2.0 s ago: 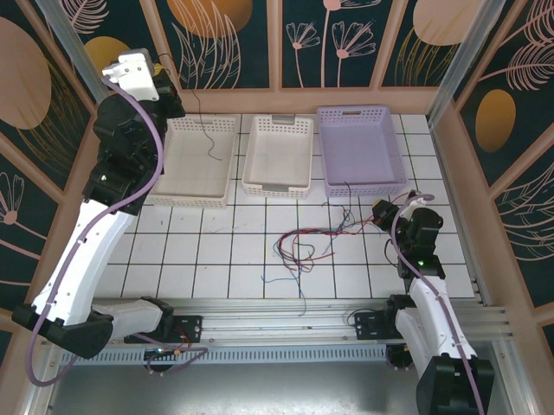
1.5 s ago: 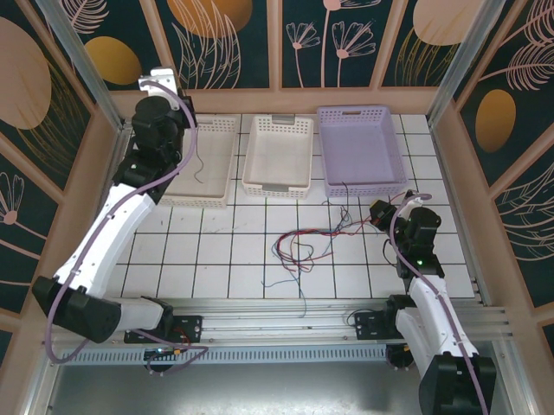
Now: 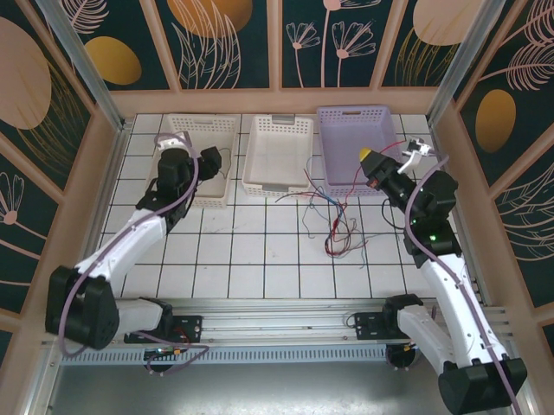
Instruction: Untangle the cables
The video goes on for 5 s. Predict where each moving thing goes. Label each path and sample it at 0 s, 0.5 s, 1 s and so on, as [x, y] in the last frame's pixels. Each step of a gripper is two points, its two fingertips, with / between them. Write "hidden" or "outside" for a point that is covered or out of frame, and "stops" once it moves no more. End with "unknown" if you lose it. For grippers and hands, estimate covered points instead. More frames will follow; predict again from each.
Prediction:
red cable: [353, 186] [337, 182] [330, 182] [326, 183] [319, 186] [315, 188] stops
blue cable: [336, 221] [326, 214] [324, 213] [322, 213] [318, 216] [313, 217] [313, 219] [313, 221] [312, 222] [310, 221] [306, 222]
tangled bundle of red, blue and black cables: [332, 221] [318, 217] [313, 216] [310, 216] [305, 220] [301, 221] [301, 224] [301, 227] [303, 225] [301, 225] [295, 226]
robot's left gripper: [192, 157]/[213, 150] [247, 201]/[266, 202] [278, 218]/[293, 229] [274, 211]/[293, 222] [270, 202]/[291, 210] [278, 203]/[285, 205] [272, 212]/[276, 214] [273, 219]/[284, 230] [284, 220]/[298, 228] [283, 218]/[293, 222] [280, 218]/[281, 218]
robot's right gripper: [363, 150]/[363, 150] [341, 145]/[341, 145] [332, 145]/[332, 145] [326, 146]/[326, 146] [318, 151]/[318, 151] [313, 154]/[313, 154] [315, 154]/[315, 154] [316, 154]/[316, 154] [313, 155]/[314, 155] [313, 154]/[313, 154] [319, 154]/[319, 154]

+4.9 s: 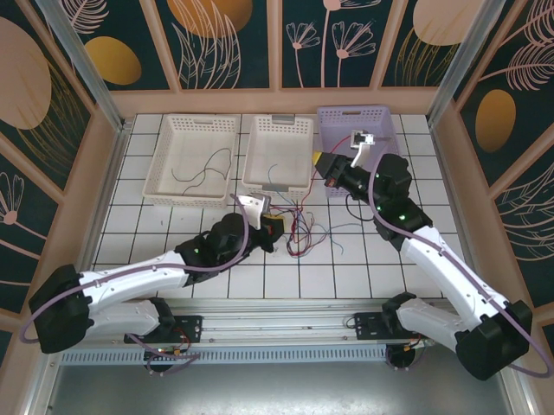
red cable: [312, 190] [316, 193] [320, 195] [327, 198] [328, 199] [329, 198] [332, 196] [337, 198] [341, 203] [334, 214] [312, 229]
blue cable: [306, 220] [309, 227] [312, 233] [307, 236] [312, 236] [317, 235] [317, 230] [320, 227] [323, 229] [314, 241] [306, 249]
tangled bundle of red, blue and black cables: [295, 225] [296, 229] [297, 233] [293, 234] [294, 237] [298, 237] [298, 236] [294, 234] [291, 231] [283, 241] [279, 249]
robot's left gripper: [284, 219]/[284, 219] [278, 224]/[282, 226] [284, 232]/[287, 234] [282, 233]/[282, 233] [282, 241]/[287, 247] [280, 247]/[287, 253] [280, 256]/[280, 256] [277, 257]/[278, 257] [256, 239]/[256, 240] [245, 235]/[245, 236] [281, 244]/[281, 244]
robot's right gripper: [315, 154]/[315, 154] [329, 157]/[329, 157] [326, 158]/[326, 158] [342, 159]/[342, 159] [340, 162]/[341, 162] [340, 162]/[340, 162] [343, 159]/[344, 159] [353, 160]/[354, 160] [371, 181]/[371, 182] [373, 187]/[373, 187] [320, 189]/[329, 189]

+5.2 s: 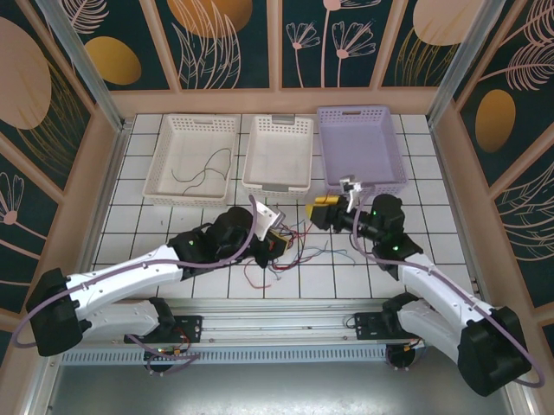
red cable: [301, 236] [292, 234] [283, 232] [286, 227] [289, 223] [285, 220] [282, 218] [281, 217] [282, 232] [267, 271] [247, 282]
blue cable: [305, 250] [297, 246] [289, 242] [284, 241] [281, 241] [277, 238] [273, 235] [271, 234] [264, 241] [248, 271] [235, 280]
tangled bundle of red, blue and black cables: [279, 249] [276, 245] [272, 241] [272, 241] [272, 241] [269, 238] [265, 235] [264, 234] [259, 242] [244, 272] [234, 278]
robot's left gripper: [287, 242]/[287, 242] [284, 232]/[285, 232] [275, 235]/[275, 235] [267, 234]/[272, 237] [272, 242]/[278, 249] [273, 241]/[278, 248] [265, 244]/[268, 248] [252, 238]/[257, 241] [232, 221]/[237, 224] [239, 220]/[239, 220] [246, 215]/[246, 215]
robot's right gripper: [307, 206]/[316, 200] [286, 233]/[295, 221] [275, 235]/[285, 223] [272, 235]/[279, 222] [276, 238]/[283, 229] [273, 232]/[273, 232] [280, 221]/[280, 220] [277, 219]/[277, 219] [293, 217]/[299, 214] [297, 219]/[297, 219] [264, 258]/[274, 251]

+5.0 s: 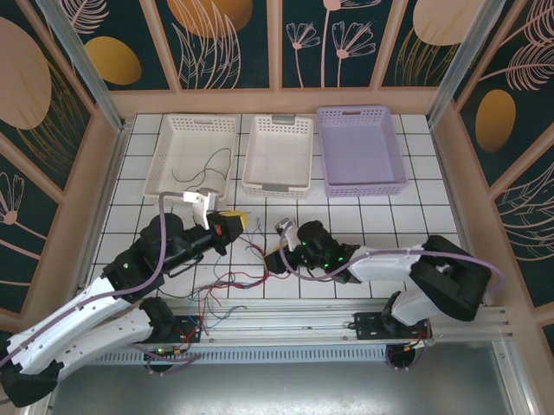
red cable: [247, 282] [247, 282] [275, 232] [284, 216] [280, 204] [280, 204] [280, 205] [279, 208] [277, 212] [269, 231] [271, 230]
blue cable: [235, 280] [235, 280] [260, 251] [275, 232] [281, 216] [281, 217] [281, 218] [279, 220] [274, 230] [270, 242] [271, 241]
tangled bundle of red, blue and black cables: [234, 278] [234, 278] [263, 246] [279, 225] [280, 213] [280, 213] [279, 214] [277, 217] [272, 223] [265, 231] [265, 230]
robot's left gripper: [246, 215]/[246, 215] [241, 219]/[241, 219] [246, 230]/[254, 233] [263, 241]/[273, 245] [279, 250]/[287, 258] [279, 244]/[290, 253] [261, 235]/[278, 246] [271, 239]/[274, 241] [268, 244]/[268, 244] stops
robot's right gripper: [264, 258]/[275, 251] [261, 251]/[261, 251] [286, 197]/[286, 197] [290, 178]/[290, 178] [282, 164]/[282, 164] [281, 166]/[281, 166] [281, 167]/[282, 166] [280, 170]/[280, 170] [288, 177]/[294, 172] [285, 215]/[291, 209] [269, 232]/[274, 228]

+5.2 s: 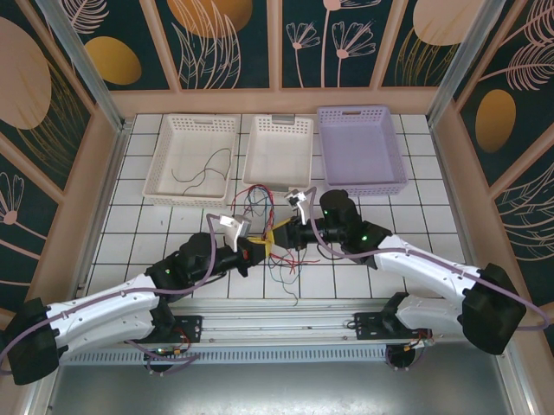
red cable: [271, 230] [300, 215] [329, 200] [352, 185] [370, 170] [373, 163] [366, 160] stops
blue cable: [272, 240] [271, 225] [271, 209] [273, 214] [277, 232] [282, 238] [288, 236] [290, 235] [285, 237] [282, 237] [280, 236]
tangled bundle of red, blue and black cables: [265, 230] [255, 225] [246, 220] [242, 221] [242, 226] [248, 229] [260, 231] stops
robot's left gripper: [270, 244]/[270, 244] [265, 240]/[265, 240] [239, 225]/[239, 225] [211, 219]/[211, 219] [218, 220]/[218, 220] [239, 221]/[239, 221] [252, 223]/[252, 223] stops
robot's right gripper: [268, 234]/[272, 231] [292, 215]/[292, 215] [337, 201]/[337, 201] [376, 196]/[376, 196] [392, 178]/[392, 178] [387, 161]/[387, 161] [377, 146]/[383, 151] [325, 157]/[336, 160] [280, 238]/[288, 233] [272, 246]/[280, 242] [271, 250]/[278, 245]

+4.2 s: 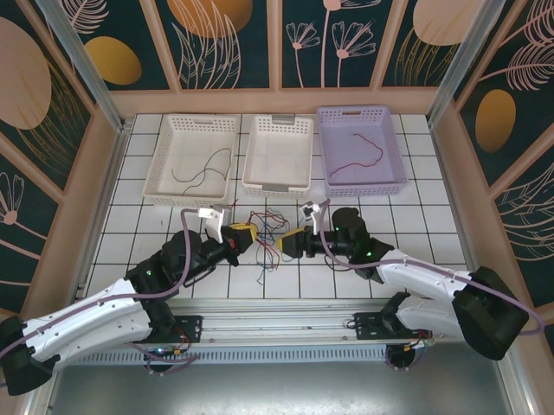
blue cable: [283, 238] [281, 237] [280, 236] [287, 234] [309, 230] [338, 207] [319, 183] [304, 175] [289, 166] [276, 164] [274, 163]
tangled bundle of red, blue and black cables: [265, 235] [263, 235] [262, 234] [258, 232] [251, 229] [235, 227] [234, 227] [235, 228] [237, 229] [239, 229] [249, 235]
robot's left gripper: [254, 227]/[254, 227] [254, 227]/[254, 227] [254, 226]/[254, 226] [254, 225]/[254, 225] [238, 222]/[238, 222] [223, 216]/[223, 216] [221, 216]/[221, 216] [223, 217]/[223, 217] [223, 218]/[223, 218] [225, 219]/[225, 219] [238, 226]/[238, 226]
robot's right gripper: [277, 242]/[285, 237] [272, 249]/[280, 245] [270, 248]/[274, 245] [269, 248]/[269, 248] [312, 232]/[312, 232] [351, 205]/[351, 205] [328, 138]/[328, 138] [294, 97]/[294, 97] [288, 132]/[288, 132] [287, 152]/[293, 153] [283, 149]/[294, 148]

